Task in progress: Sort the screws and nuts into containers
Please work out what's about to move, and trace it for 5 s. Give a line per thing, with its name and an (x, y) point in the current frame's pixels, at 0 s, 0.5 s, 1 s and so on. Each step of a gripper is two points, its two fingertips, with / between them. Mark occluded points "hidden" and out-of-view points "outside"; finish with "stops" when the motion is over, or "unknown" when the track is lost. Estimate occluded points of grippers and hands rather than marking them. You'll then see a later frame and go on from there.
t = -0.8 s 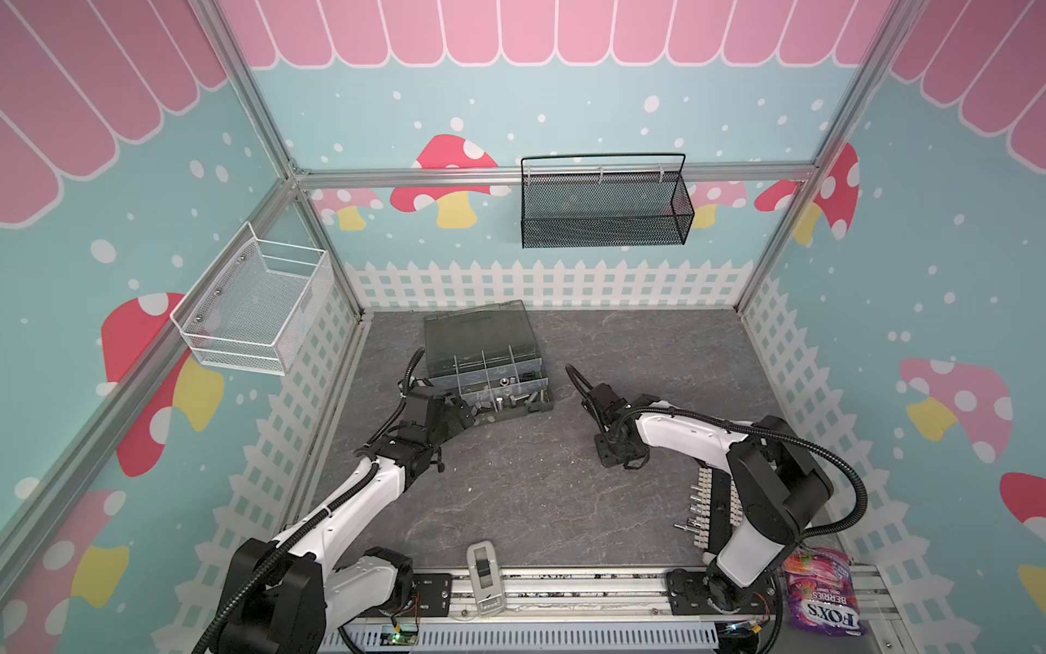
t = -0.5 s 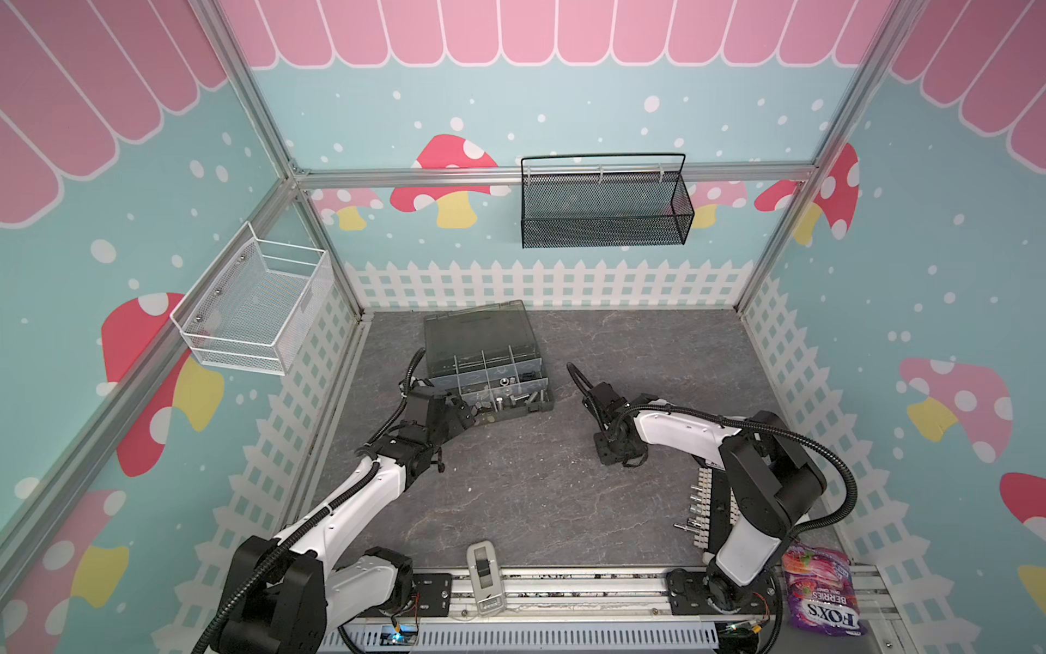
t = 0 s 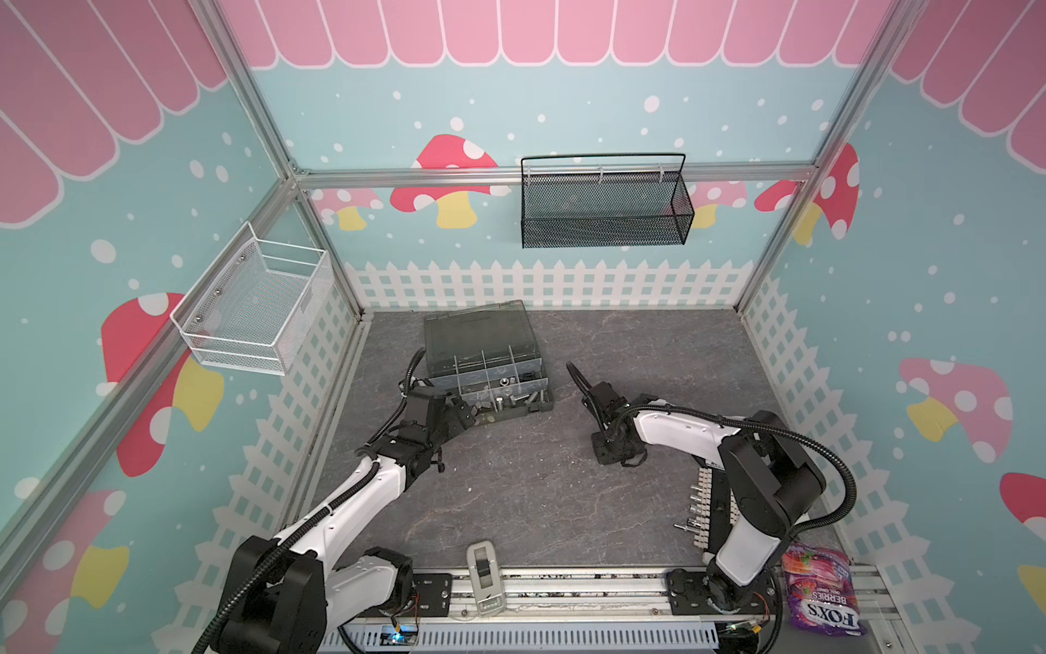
right gripper: (603, 461)/(608, 459) (597, 453)/(601, 451) (552, 401)/(557, 399) (529, 388)/(534, 386) (513, 381)/(518, 379) (504, 379)/(509, 378) (500, 379)/(505, 378) (499, 380)/(505, 377) (507, 381)/(516, 376) (535, 382)/(545, 377) (570, 394)/(582, 388)

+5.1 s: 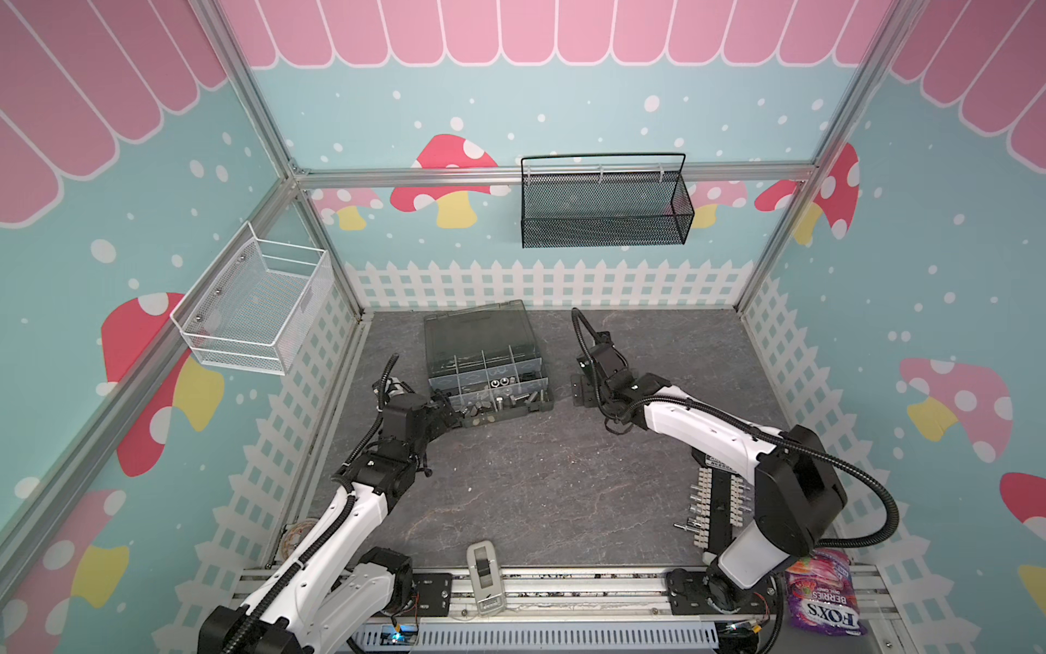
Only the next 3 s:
left gripper: (445, 399)/(456, 420) (420, 399)/(436, 420) (388, 406)/(424, 410) (368, 410)/(417, 402) (395, 402)/(433, 400) (417, 395)/(446, 397) (425, 392)/(449, 394)
right gripper: (577, 397)/(590, 391) (639, 399)/(686, 392) (674, 402)/(725, 405) (702, 405)/(755, 416) (706, 408)/(757, 417) (698, 408)/(747, 415) (683, 405)/(731, 409)

